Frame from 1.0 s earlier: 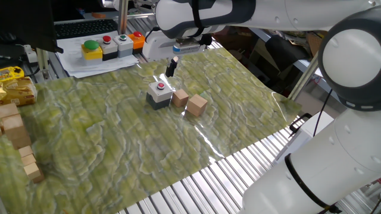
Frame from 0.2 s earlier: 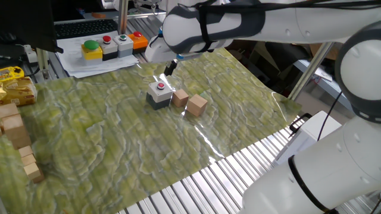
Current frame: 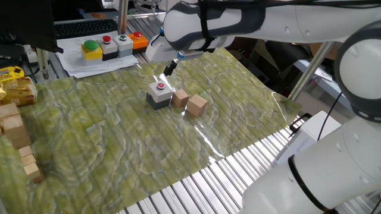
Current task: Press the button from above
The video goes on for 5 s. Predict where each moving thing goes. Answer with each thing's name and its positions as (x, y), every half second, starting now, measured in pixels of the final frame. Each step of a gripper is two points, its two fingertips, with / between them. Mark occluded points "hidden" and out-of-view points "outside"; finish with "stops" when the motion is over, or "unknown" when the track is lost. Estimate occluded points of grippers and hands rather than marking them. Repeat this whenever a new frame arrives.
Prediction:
robot gripper: (166, 75)/(168, 75) (165, 73)/(168, 73) (164, 66)/(167, 66) (165, 54)/(168, 54) (166, 56)/(168, 56) (166, 56)/(168, 56) (166, 57)/(169, 57) (167, 58)/(170, 58) (165, 62)/(168, 62) (162, 68)/(165, 67) (159, 73)/(162, 72)

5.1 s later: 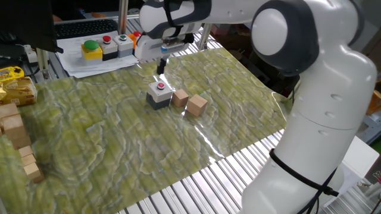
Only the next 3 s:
robot gripper: (158, 74)/(161, 73) (156, 75)/(162, 74) (151, 77)/(165, 73) (148, 78)/(168, 72) (146, 81)/(168, 74) (143, 87)/(165, 80) (140, 92)/(161, 85)

